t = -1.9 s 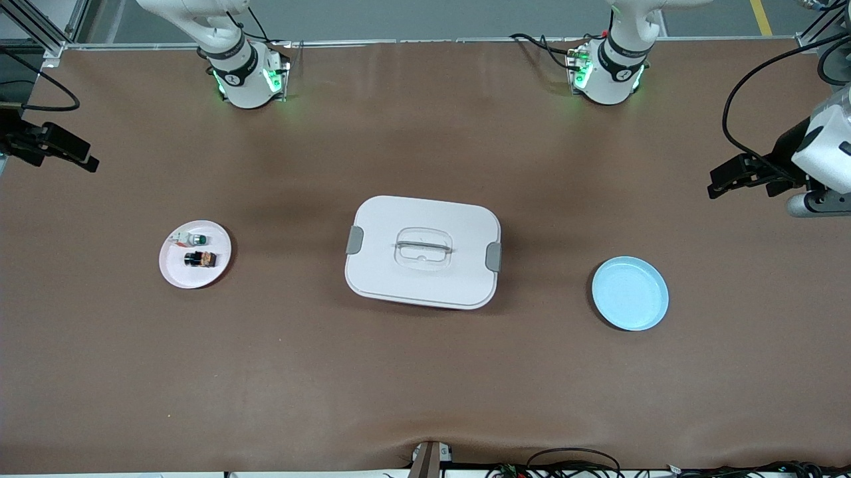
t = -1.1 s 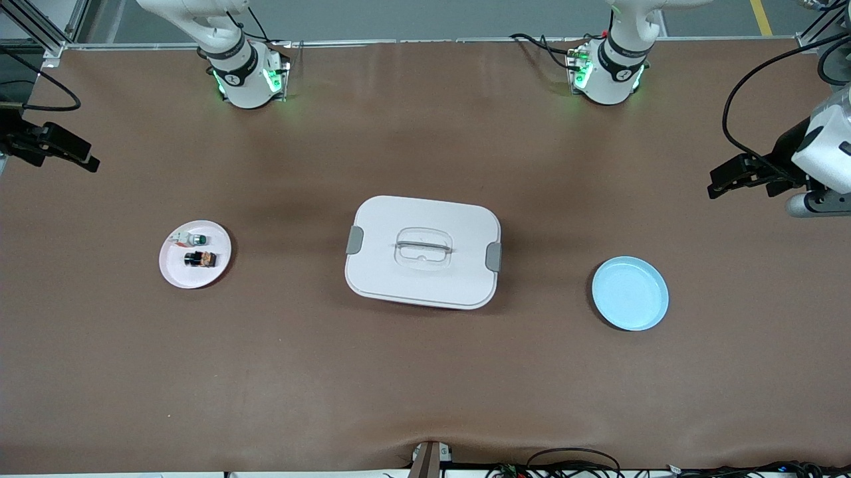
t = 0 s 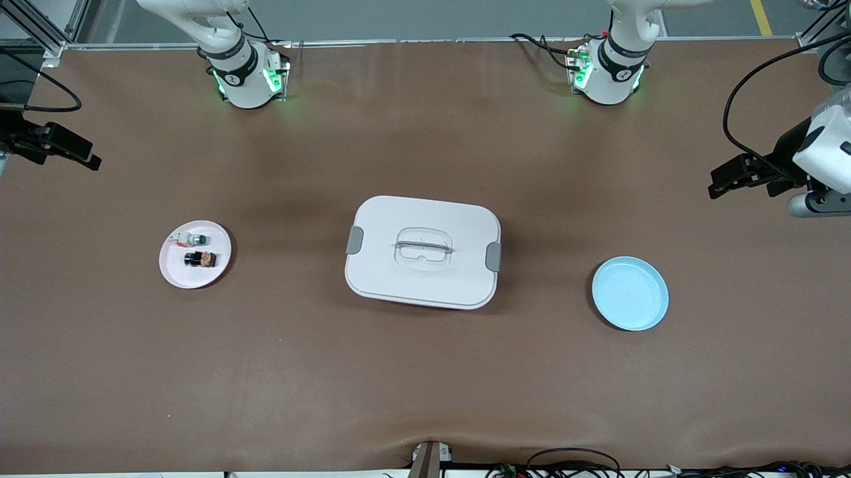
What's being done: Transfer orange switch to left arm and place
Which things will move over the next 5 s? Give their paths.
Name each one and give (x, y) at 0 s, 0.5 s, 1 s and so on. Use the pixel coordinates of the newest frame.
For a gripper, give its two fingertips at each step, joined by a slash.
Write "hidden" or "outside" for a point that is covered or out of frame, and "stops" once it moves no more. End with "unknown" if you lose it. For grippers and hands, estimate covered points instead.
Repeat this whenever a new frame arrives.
robot's right gripper: (47, 160)/(97, 165) (66, 174)/(114, 179) (96, 195)/(140, 201) (105, 210)/(147, 217) (115, 233)/(155, 239) (139, 258)/(176, 264) (148, 267)/(183, 273) (169, 265)/(202, 269) (179, 263)/(212, 265) stops

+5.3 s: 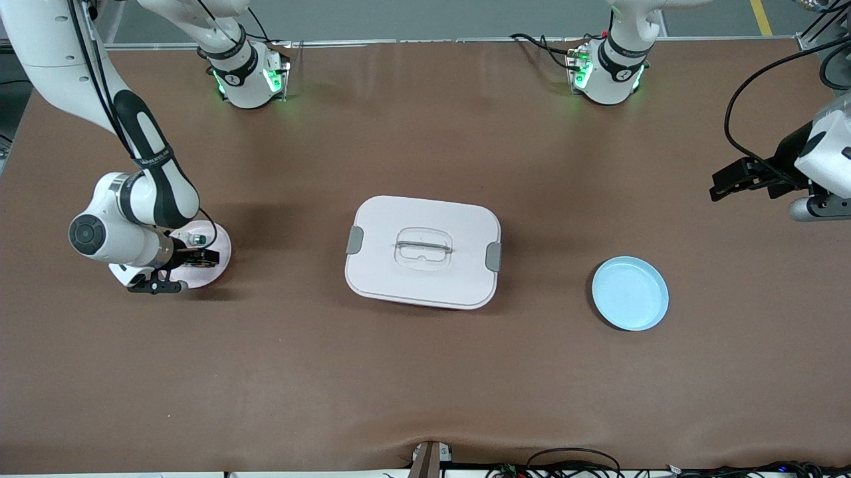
orange and black switch: (201, 259) (201, 259) (202, 259) (212, 262) (253, 267) (302, 270) (351, 272) (404, 272) (448, 268) (474, 266) (489, 261)
robot's left gripper: (714, 196)/(767, 194) (714, 196)/(767, 194) (714, 196)/(767, 194) (708, 196)/(760, 194) (678, 183)/(724, 186) (637, 171)/(674, 180) (563, 188)/(596, 199) (512, 211)/(543, 220) (496, 244)/(524, 253) (490, 250)/(516, 262) (489, 247)/(516, 267)
robot's right gripper: (184, 260)/(216, 260) (189, 259)/(215, 259) (186, 256)/(210, 257) (204, 253)/(224, 262) (250, 252)/(269, 269) (306, 249)/(321, 273) (357, 253)/(365, 284) (410, 252)/(415, 286) (462, 246)/(461, 280) (487, 250)/(484, 285) (501, 243)/(497, 278)

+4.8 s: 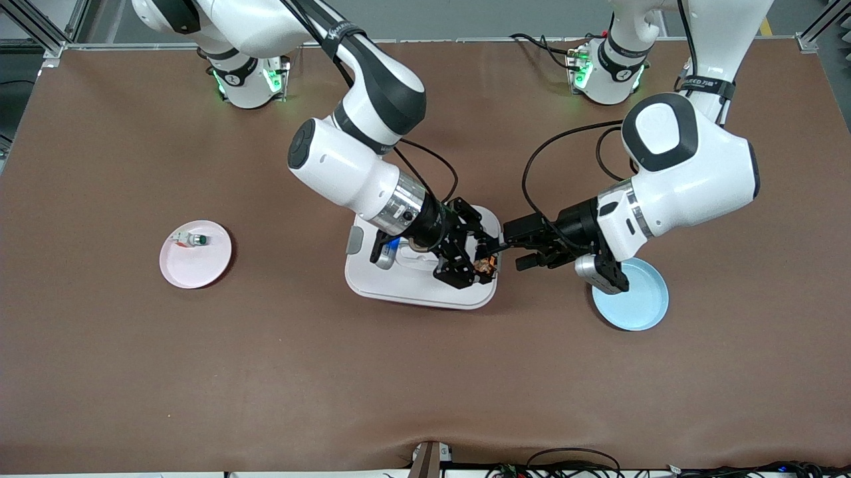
orange and black switch: (484, 264) (493, 258) (499, 256) (501, 259) (503, 261) (553, 235) (605, 207) (654, 184) (690, 180) (687, 202) (684, 228)
robot's left gripper: (490, 248)/(516, 264) (490, 249)/(517, 271) (488, 255)/(503, 269) (489, 258)/(499, 267) (497, 265)/(507, 274) (521, 255)/(530, 264) (574, 227)/(585, 235) (657, 197)/(670, 200) (682, 197)/(696, 193) (684, 224)/(695, 215) (691, 248)/(697, 234)
robot's right gripper: (497, 247)/(492, 281) (508, 238)/(503, 273) (513, 238)/(508, 273) (514, 239)/(510, 273) (509, 236)/(501, 283) (461, 249)/(462, 295) (373, 245)/(391, 285) (275, 239)/(308, 265) (173, 239)/(216, 250) (126, 227)/(173, 231) (117, 218)/(164, 220)

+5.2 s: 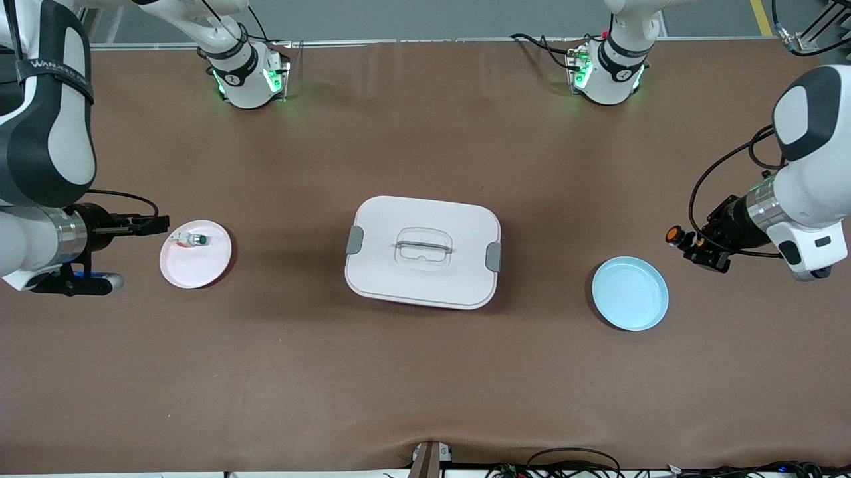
orange and black switch: (682, 239) (669, 257) (664, 268) (655, 281) (643, 289) (636, 293) (631, 293) stops
robot's left gripper: (689, 258)/(694, 243) (679, 273)/(680, 258) (677, 281)/(678, 267) (667, 294)/(668, 280) (652, 300)/(652, 287) (647, 306)/(647, 293) (640, 303)/(640, 291) (638, 302)/(638, 290) stops
robot's right gripper: (119, 218)/(166, 220) (116, 218)/(163, 222) (101, 212)/(150, 217) (94, 208)/(145, 212) (74, 200)/(124, 207) (76, 199)/(126, 207) (64, 188)/(115, 197) (59, 185)/(110, 195) (55, 181)/(107, 190) (60, 168)/(110, 178) (60, 162)/(110, 170)

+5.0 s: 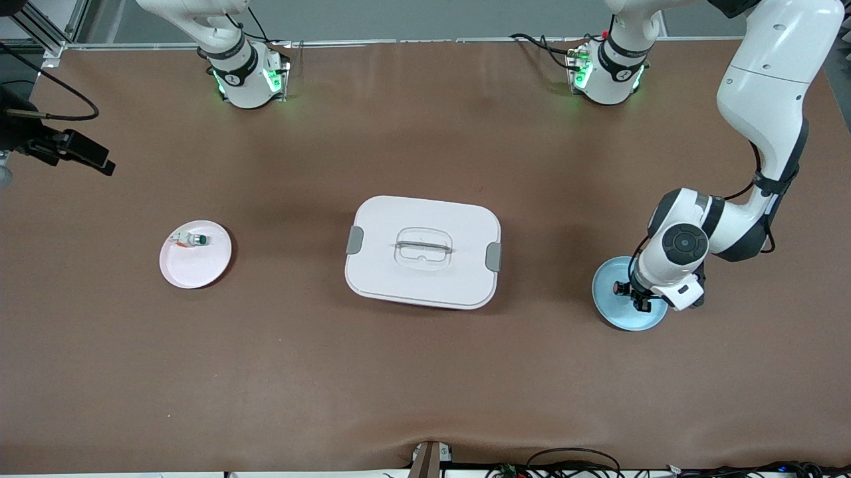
robot's left gripper: (636, 298)/(636, 285) (637, 306)/(637, 277) (639, 313)/(641, 279) (638, 317)/(641, 283) (641, 321)/(643, 286) (645, 317)/(649, 281) (641, 315)/(651, 280) (627, 309)/(650, 280) (618, 303)/(650, 284) (615, 294)/(653, 292) (626, 295)/(665, 294)
robot's right gripper: (60, 160)/(110, 169) (63, 156)/(112, 164) (66, 156)/(115, 164) (68, 157)/(119, 162) (65, 158)/(116, 162) (62, 158)/(114, 160) (51, 154)/(105, 155) (51, 154)/(105, 155) (51, 154)/(104, 155) stops

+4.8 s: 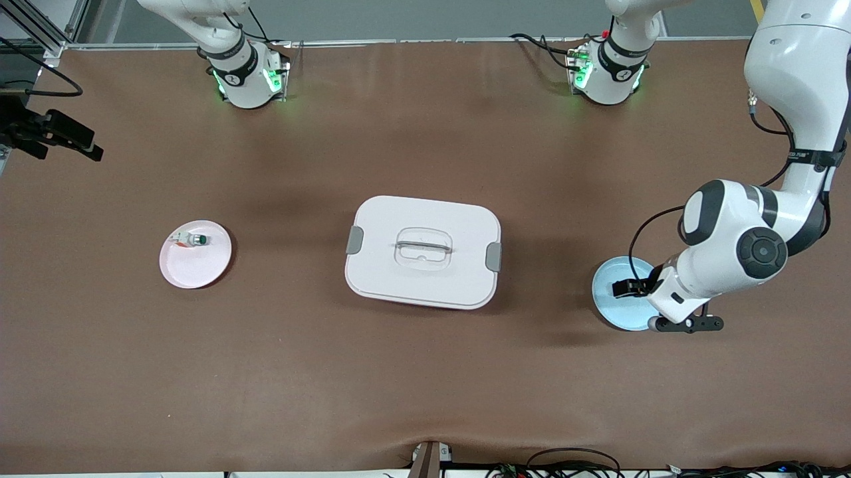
robot's left gripper: (619, 294)/(657, 293) (636, 294)/(676, 292) (652, 290)/(693, 288) (664, 287)/(707, 289) (673, 282)/(717, 285) (677, 269)/(722, 270) (696, 256)/(745, 257) (707, 258)/(757, 256) (717, 252)/(766, 249) (716, 251)/(765, 248) (705, 253)/(753, 250)

